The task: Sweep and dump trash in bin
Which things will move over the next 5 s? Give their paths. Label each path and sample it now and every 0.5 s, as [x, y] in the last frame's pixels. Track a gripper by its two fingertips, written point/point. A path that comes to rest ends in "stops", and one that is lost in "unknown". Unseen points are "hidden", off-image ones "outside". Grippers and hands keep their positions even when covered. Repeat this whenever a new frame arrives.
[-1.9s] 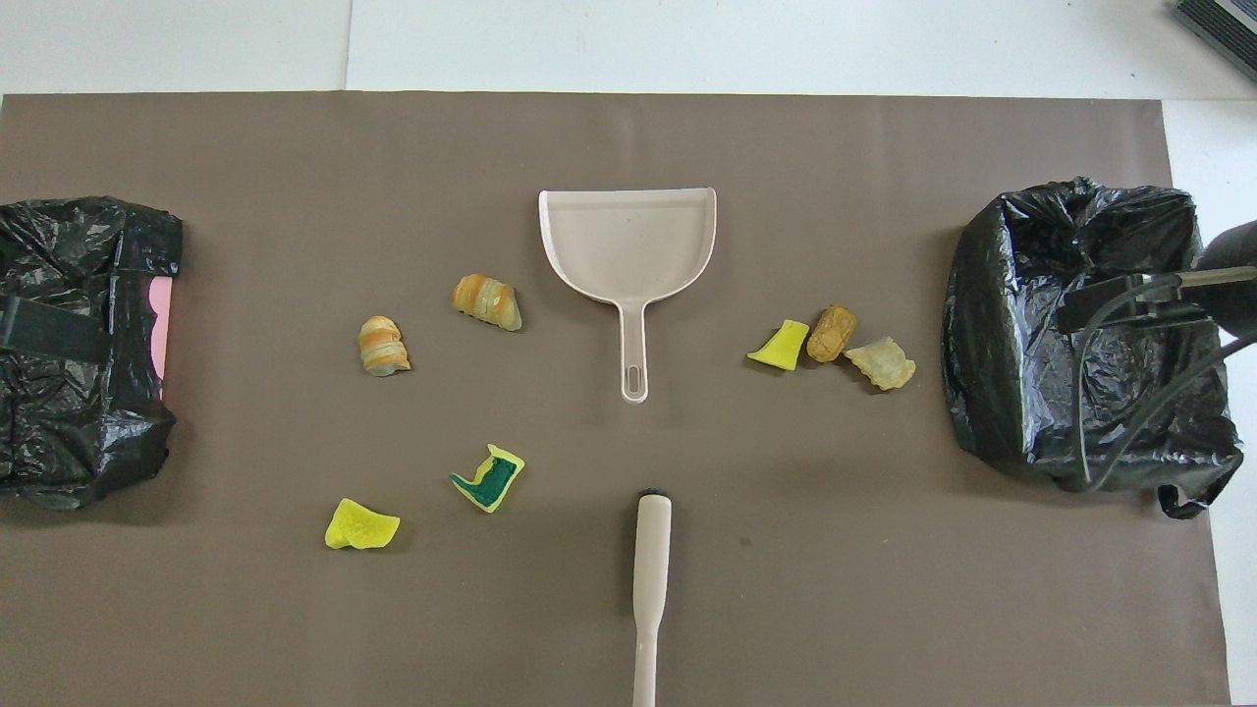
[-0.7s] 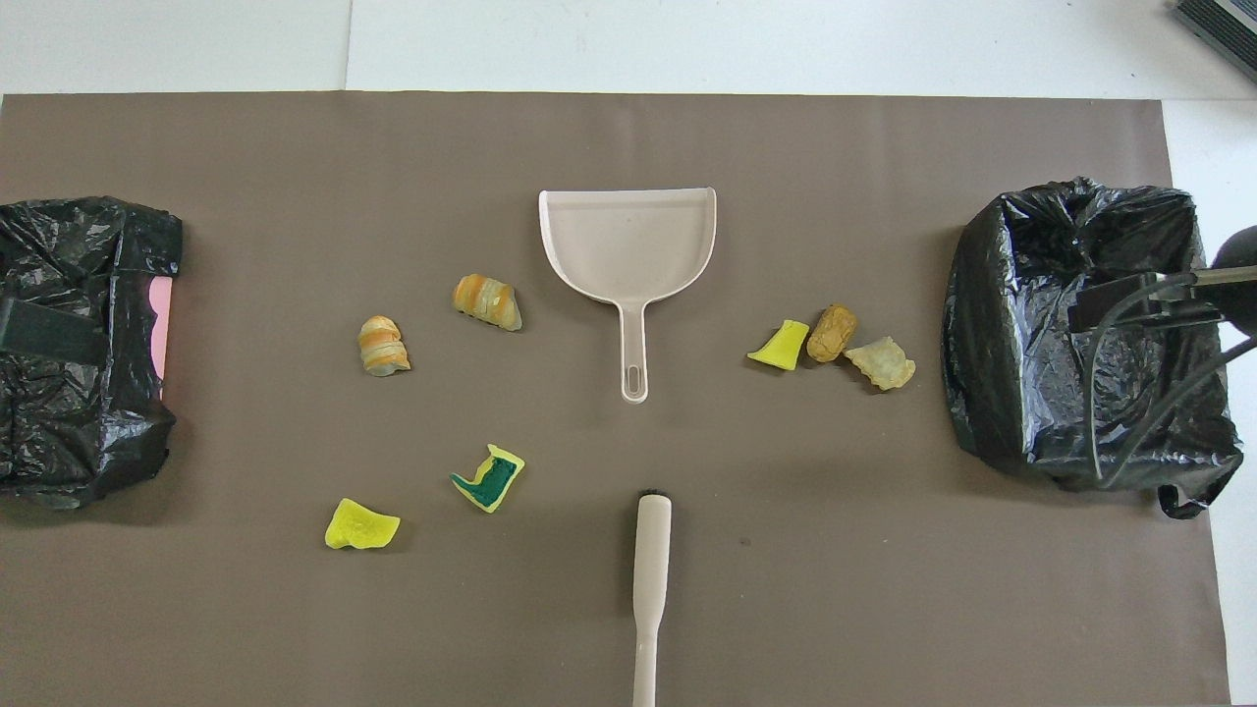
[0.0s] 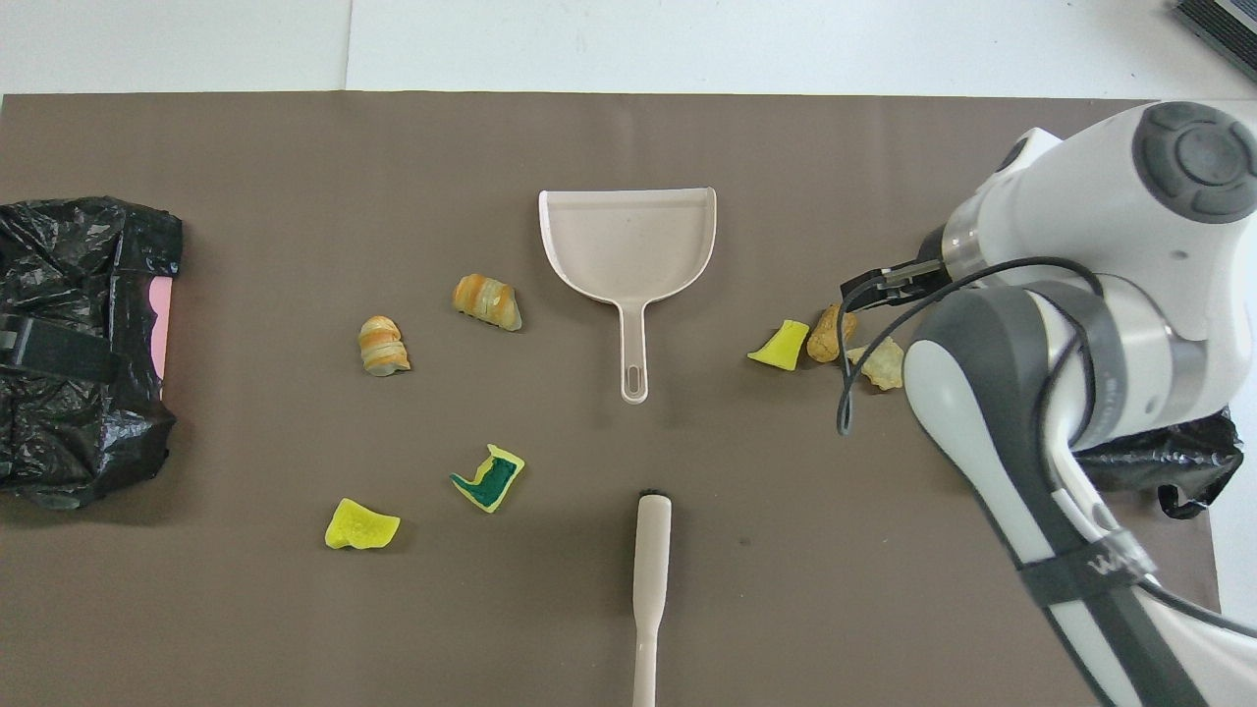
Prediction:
beige dustpan: [628, 275] [628, 275] [628, 275] [628, 275] [628, 275] [625, 271] [620, 268] [651, 255] [704, 274] [747, 341] [692, 398]
beige hand brush: [648, 611] [648, 611] [648, 611] [648, 611] [648, 611] [648, 611] [648, 611] [643, 611] [605, 593] [515, 501] [424, 378]
robot's left gripper: [109, 365]/outside [262, 465]/[146, 440] [476, 582]/[376, 561] [575, 656]/[489, 633] outside/[578, 698] [660, 700]/[595, 688] [659, 689]/[609, 680] [656, 679]/[634, 675] [613, 671]/[590, 669] [522, 545]/[498, 546] [426, 414]/[402, 413]
robot's right gripper: [946, 283]/[864, 301] [779, 296]/[705, 308] [707, 322]/[636, 329] [683, 332]/[613, 342] [676, 336]/[611, 345] [658, 341]/[635, 344] [669, 333]/[647, 342] [724, 320]/[703, 334] [815, 315]/[803, 337] [858, 358]/[854, 382] [794, 394]/[791, 420]

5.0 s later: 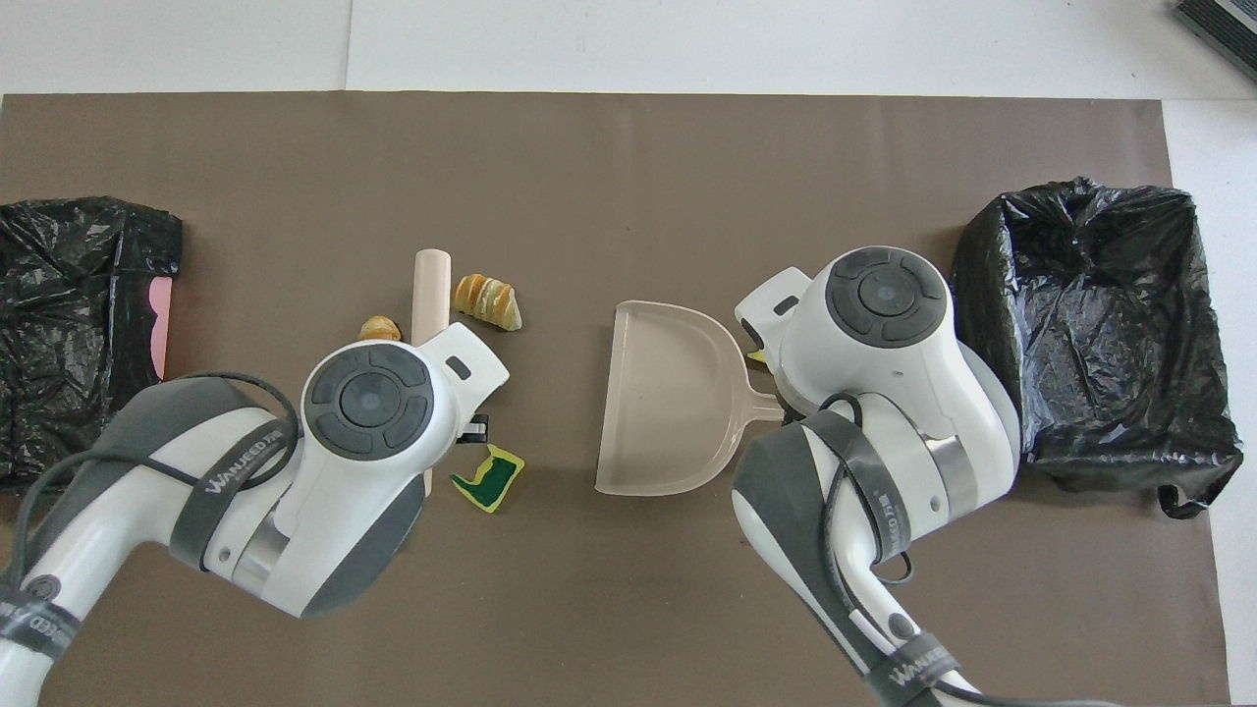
beige dustpan: [693, 399] [664, 395] [633, 395] [632, 395] [632, 395] [632, 395] [636, 404] stops
beige hand brush: [426, 383] [391, 288] [383, 266] [387, 271] [388, 331] [359, 381] [279, 362] [250, 341] [300, 402] [351, 442] [405, 476]
longer striped croissant piece: [487, 300] [487, 300] [487, 300] [487, 300] [481, 356] [471, 405] [469, 414] [469, 414] [469, 414] [469, 414] [480, 419]
shorter striped croissant piece: [383, 346] [383, 346] [383, 346] [383, 346] [383, 346] [383, 346] [383, 346] [383, 346] [395, 353] [415, 366] [432, 378]
robot's left gripper: [430, 420]/[407, 419] [376, 330]/[356, 318] [346, 303]/[334, 285] [358, 309]/[354, 288] [333, 347]/[332, 326] [297, 409]/[295, 387] [216, 405]/[203, 386] [221, 395]/[202, 383] [274, 461]/[253, 452] [381, 506]/[359, 505] [435, 523]/[414, 530]
robot's right gripper: [794, 395]/[791, 421] [764, 400]/[760, 425] [731, 402]/[728, 426] stops

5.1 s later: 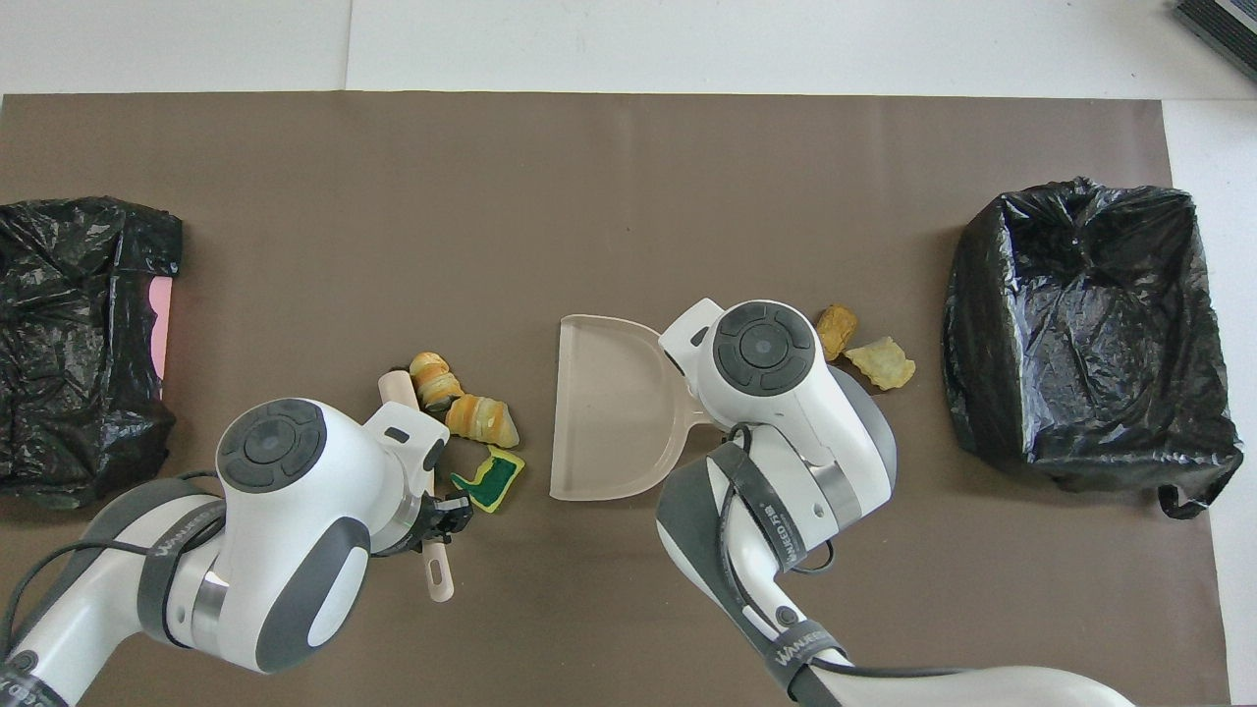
beige hand brush: [418, 485] [420, 512] [440, 518] [494, 516] [553, 508] [539, 505] [413, 509] [392, 540] [332, 627] [366, 604] [402, 530]
longer striped croissant piece: [483, 420] [483, 420] [486, 418] [510, 405] [574, 378] [603, 373] stops
green and yellow sponge piece: [489, 477] [489, 477] [494, 474] [523, 459] [586, 443] [600, 444] [497, 424] stops
yellow sponge piece: hidden hidden hidden hidden [361, 524] [361, 524] hidden hidden [361, 524] [364, 522] [401, 475]
robot's left gripper: [444, 529]/[423, 536] [456, 550]/[436, 561] [502, 588]/[483, 601] [528, 550]/[509, 561] [591, 555]/[571, 559] [545, 547]/[523, 547] [423, 565]/[399, 568] [388, 621]/[363, 632] [379, 674]/[357, 692] [417, 632]/[399, 650] [453, 557]/[437, 574]

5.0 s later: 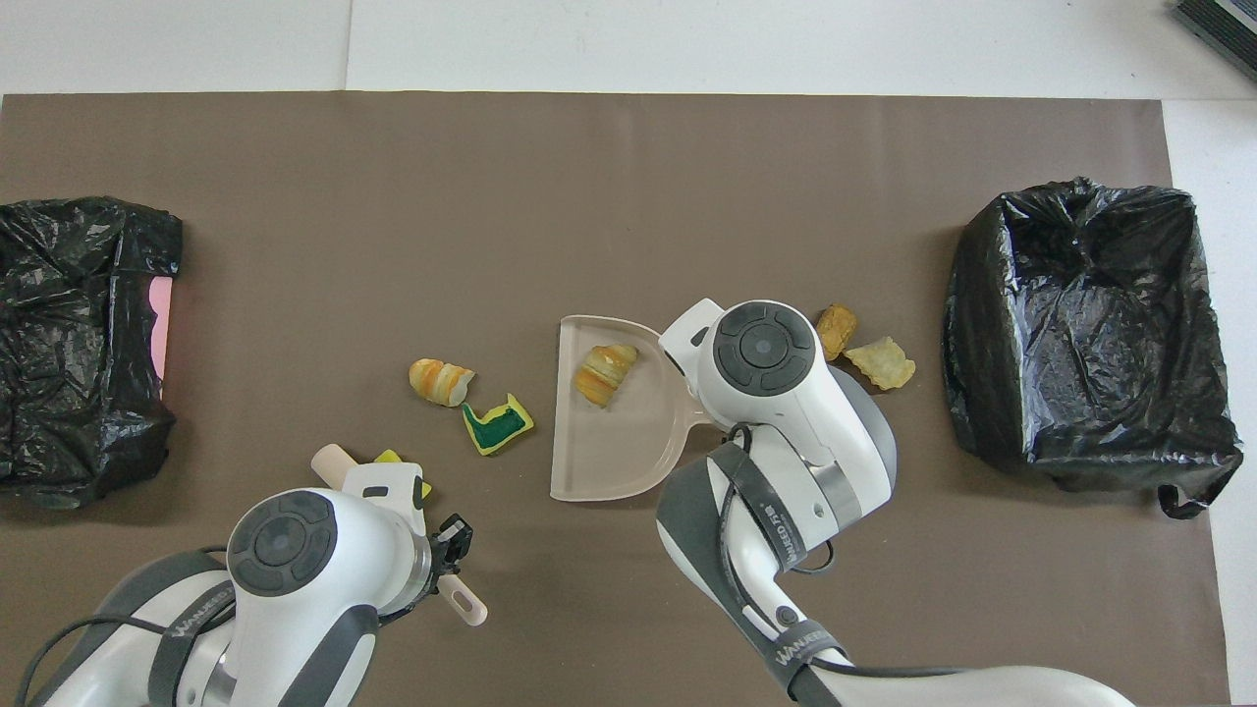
beige dustpan: [636, 407] [636, 407] [636, 407] [636, 407] [636, 407] [636, 407] [636, 407] [637, 406] [645, 402] [718, 363] [875, 322]
beige hand brush: [401, 534] [429, 484] [474, 479] [547, 494] [549, 489] [458, 434] [455, 438] [510, 470] [483, 452] [491, 467] [550, 561]
longer striped croissant piece: [603, 373] [603, 373] [603, 373] [603, 373] [603, 373] [603, 373] [609, 375] [636, 381] [659, 378] [738, 342] [891, 306]
shorter striped croissant piece: [442, 381] [454, 374] [486, 366] [520, 367] [526, 367] [526, 367] [539, 373] [589, 397] [610, 396] [683, 357] [831, 316]
green and yellow sponge piece: [497, 424] [505, 423] [547, 430] [620, 455] [631, 458] [629, 458] [627, 458] [619, 461] [631, 455] [702, 422] [854, 390]
yellow sponge piece: [399, 479] [442, 426] [503, 421] [585, 437] [591, 435] [583, 432] [581, 436] [582, 450] [592, 455] [665, 418] [813, 384]
robot's left gripper: [452, 561]/[436, 578] [466, 516]/[447, 527] [498, 529]/[477, 532] [573, 551]/[551, 551] [519, 518]/[497, 516] [438, 480]/[418, 475] [440, 491]/[421, 484] [508, 530]/[489, 521] [472, 504]/[452, 497] [491, 517]/[470, 514] [562, 620]/[540, 622]
robot's right gripper: [733, 400]/[732, 424] [733, 400]/[732, 424] [733, 400]/[732, 424] [733, 400]/[732, 424] [733, 400]/[732, 424] [733, 400]/[732, 424] [733, 400]/[732, 424] [733, 400]/[733, 424] [739, 396]/[738, 420] [825, 367]/[823, 393] [999, 337]/[997, 364]

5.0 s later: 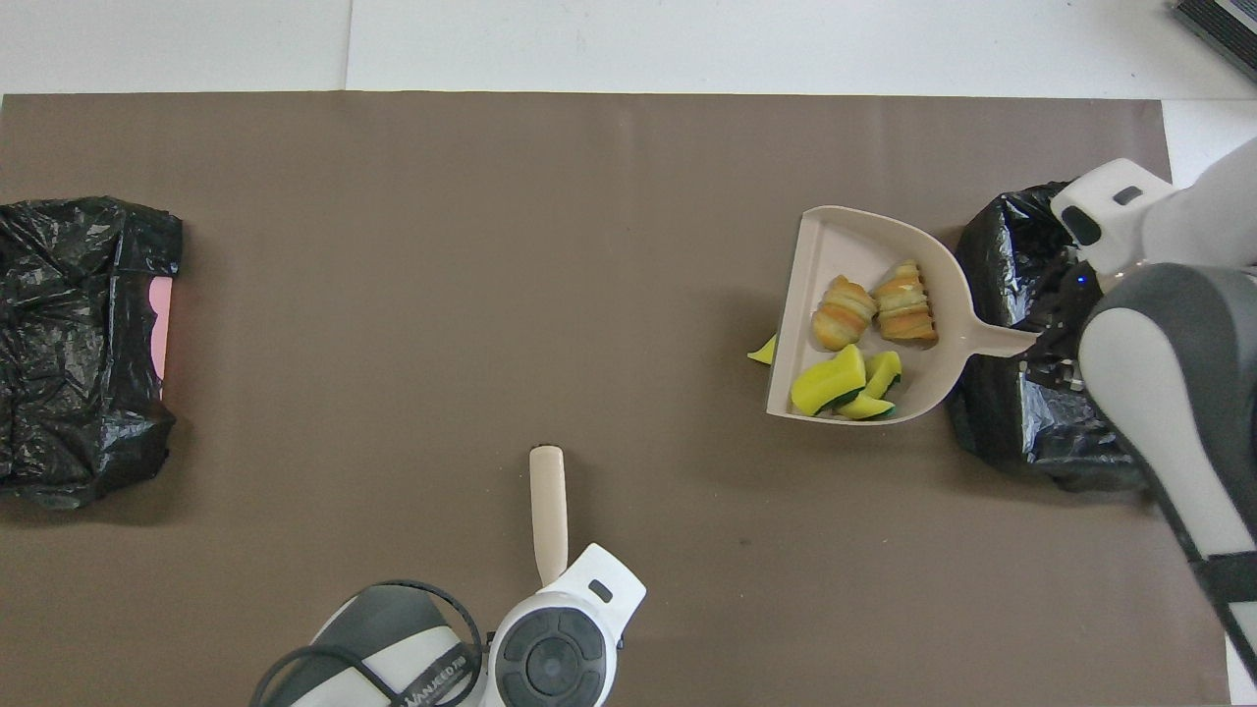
beige dustpan: [890, 318] [1054, 299] [1135, 297] [1156, 313] [1152, 306] [1167, 298] [1179, 297] [1153, 304] [1096, 313] [854, 300] [694, 289]
beige hand brush: [556, 570] [599, 617] [616, 632] stops
longer striped croissant piece: [905, 302] [1066, 289] [1148, 280] [1140, 286] [1097, 297] [1086, 294] [1074, 294] hidden hidden [1068, 295] [1068, 295]
shorter striped croissant piece: [845, 312] [1004, 293] [1085, 293] [1088, 331] [1060, 346] [1058, 346] [1057, 346] hidden hidden hidden [1057, 346]
green and yellow sponge piece: [868, 387] [1034, 371] [1128, 360] [1180, 363] [1162, 366] [1141, 375] hidden hidden hidden [1139, 342] [1139, 342]
yellow sponge piece: [827, 381] [991, 361] [1085, 356] [1138, 377] [1120, 382] [1100, 383] [1090, 384] hidden hidden [1112, 371] [1112, 371]
robot's left gripper: [568, 629]/[546, 631] outside outside [646, 705]/outside [651, 610]/[568, 607] [522, 452]/[427, 440] [306, 365]/[192, 343] [121, 369]/outside [32, 364]/outside [14, 383]/outside [13, 396]/outside
robot's right gripper: [1020, 335]/[1018, 363] outside outside outside outside outside outside outside [1115, 331]/[1097, 361] [841, 369]/[817, 384] [665, 355]/[639, 358]

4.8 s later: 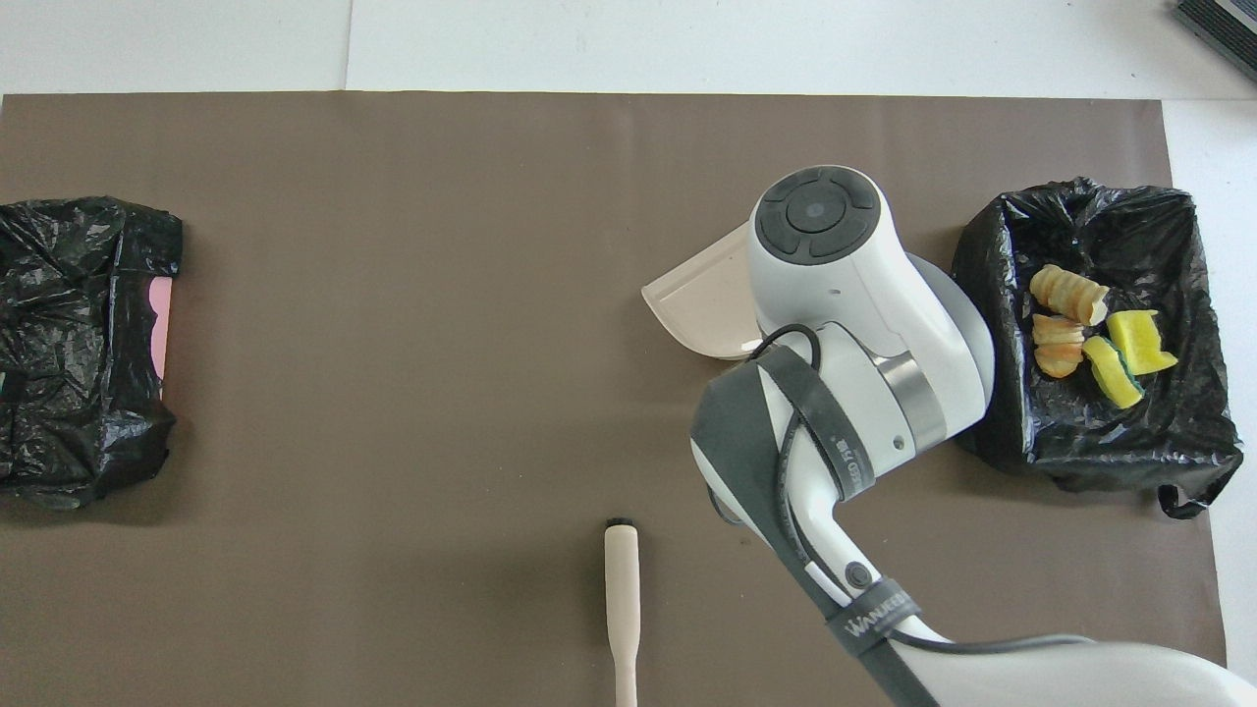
beige dustpan: [740, 295] [602, 277] [595, 277] [599, 288] stops
beige hand brush: [623, 626] [623, 626] [623, 626] [623, 626] [623, 626] [623, 626] [623, 626] [623, 626] [625, 625] [639, 616] [676, 605]
robot's left gripper: [17, 389]/outside [22, 397]/outside [35, 387]/outside [33, 377]/outside [23, 379]/outside [58, 382]/outside [290, 349]/[184, 326] [528, 364]/[442, 348] [622, 371]/[547, 363] [629, 359]/[557, 356] [629, 353]/[578, 351]
robot's right gripper: [721, 361]/[695, 367] [614, 352]/[589, 352] [615, 361]/[591, 361] [656, 372]/[581, 375] [686, 473]/[605, 482] [667, 627]/[587, 636] [665, 696]/[591, 703] [665, 695]/[591, 701] [638, 697]/[615, 699] [659, 670]/[638, 673] [767, 630]/[745, 634]

